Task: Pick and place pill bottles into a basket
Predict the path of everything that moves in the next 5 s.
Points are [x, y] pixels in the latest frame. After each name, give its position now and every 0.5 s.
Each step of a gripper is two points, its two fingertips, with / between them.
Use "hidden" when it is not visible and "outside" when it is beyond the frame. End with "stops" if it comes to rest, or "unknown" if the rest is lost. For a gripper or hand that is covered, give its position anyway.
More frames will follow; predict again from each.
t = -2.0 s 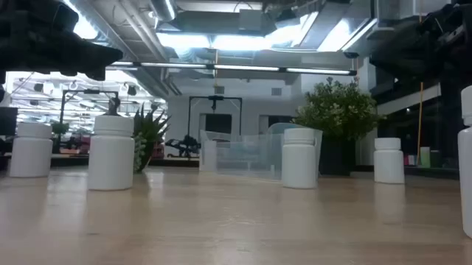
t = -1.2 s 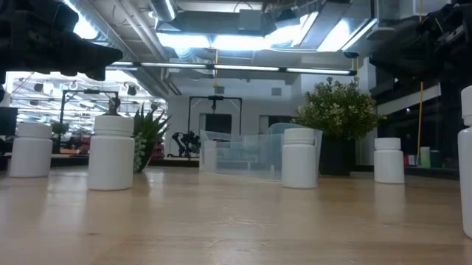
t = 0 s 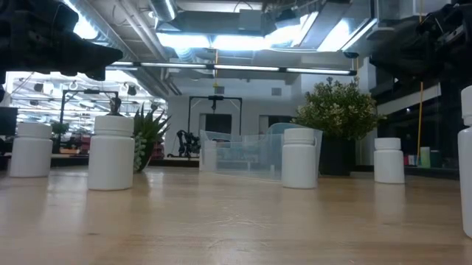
robot's left gripper: [120, 55]/[120, 55] [120, 55]/[120, 55] [120, 55]/[120, 55] [120, 55]/[120, 55] [120, 55]/[120, 55] [121, 56]/[121, 55] [126, 62]/[126, 61] [130, 58]/[130, 58] [145, 71]/[145, 71] [151, 60]/[151, 60] [151, 60]/[151, 60]
robot's right gripper: [373, 61]/[371, 63] [373, 61]/[371, 63] [373, 61]/[371, 63] [373, 61]/[371, 63] [373, 61]/[371, 63] [373, 62]/[371, 64] [371, 71]/[370, 72] [359, 72]/[359, 72] [352, 62]/[352, 63] [365, 69]/[365, 70] [369, 78]/[369, 78]

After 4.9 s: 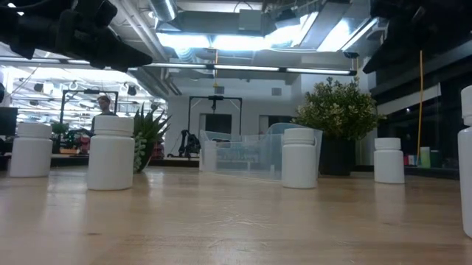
white pill bottle: [389, 160] [389, 160] [389, 160] [389, 160] [389, 160] [389, 160] [389, 160] [389, 160] [385, 150] [375, 125] [364, 100]
robot's right gripper: [367, 75]/[367, 75] [396, 80]/[396, 80] [397, 85]/[397, 86] [397, 82]/[391, 87] [397, 108]/[392, 111] [398, 137]/[395, 138] [395, 147]/[393, 148] [385, 152]/[386, 150] [384, 153]/[384, 152] [380, 131]/[379, 133] [373, 87]/[370, 92]

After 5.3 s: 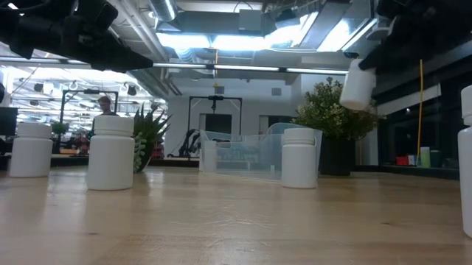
white pill bottle: [358, 85] [323, 81] [306, 91] [302, 110] [298, 129] [296, 141] [296, 145] [296, 145] hidden hidden hidden
robot's right gripper: [359, 72]/[356, 78] [321, 73]/[318, 78] [295, 74]/[293, 77] [294, 94]/[291, 96] [293, 119]/[291, 119] [293, 128]/[291, 128] [292, 134]/[291, 133] [292, 135]/[291, 134] [291, 138]/[291, 137] [294, 139]/[293, 138] [292, 136]/[290, 135]

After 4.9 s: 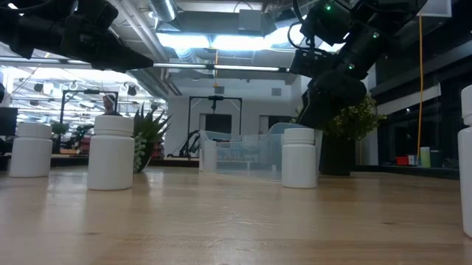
robot's left gripper: [152, 64]/[152, 64] [152, 64]/[152, 64] [152, 65]/[152, 64] [153, 65]/[151, 64] [156, 67]/[147, 62] [162, 76]/[160, 68] [192, 93]/[192, 90] [204, 108]/[204, 107] [206, 132]/[206, 133] [211, 137]/[212, 139] [210, 146]/[211, 149]
robot's right gripper: [294, 139]/[292, 138] [289, 108]/[288, 108] [308, 82]/[308, 83] [317, 83]/[317, 84] [319, 87]/[319, 87] stops

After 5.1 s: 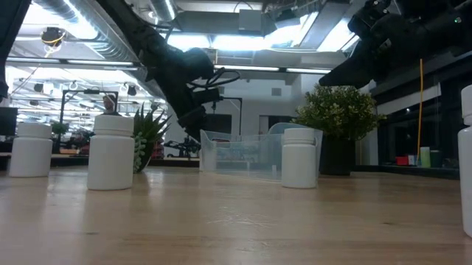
white pill bottle: [208, 156] [209, 156] [197, 155] [191, 107] [188, 82] [211, 78] [237, 95] [256, 123] [265, 132] [273, 139] [277, 141]
robot's left gripper: [210, 146]/[211, 149] [210, 146]/[211, 148] [200, 142]/[200, 143] [195, 92]/[194, 91] [189, 71]/[184, 68] [211, 52]/[205, 47] [247, 79]/[242, 77] [258, 109]/[252, 110] [267, 115]/[262, 117] [275, 123]/[271, 125] [278, 127]/[273, 128]

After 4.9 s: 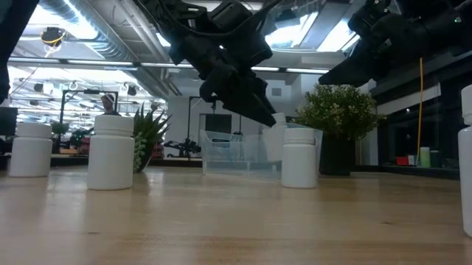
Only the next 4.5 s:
white pill bottle: [277, 138] [279, 154] stops
robot's left gripper: [278, 124]/[273, 125] [280, 138]/[275, 140] [282, 136]/[276, 139] [290, 128]/[285, 131] [298, 115]/[293, 118] [265, 50]/[260, 49] [207, 16]/[206, 16] [178, 29]/[178, 29] [139, 50]/[139, 50] [132, 60]/[128, 56]
robot's right gripper: [320, 85]/[320, 85] [320, 85]/[319, 85] [320, 85]/[319, 85] [320, 84]/[319, 85] [320, 84]/[319, 85] [318, 81]/[318, 81] [317, 76]/[317, 77] [319, 75]/[319, 75] [323, 83]/[323, 83] [324, 86]/[324, 86]

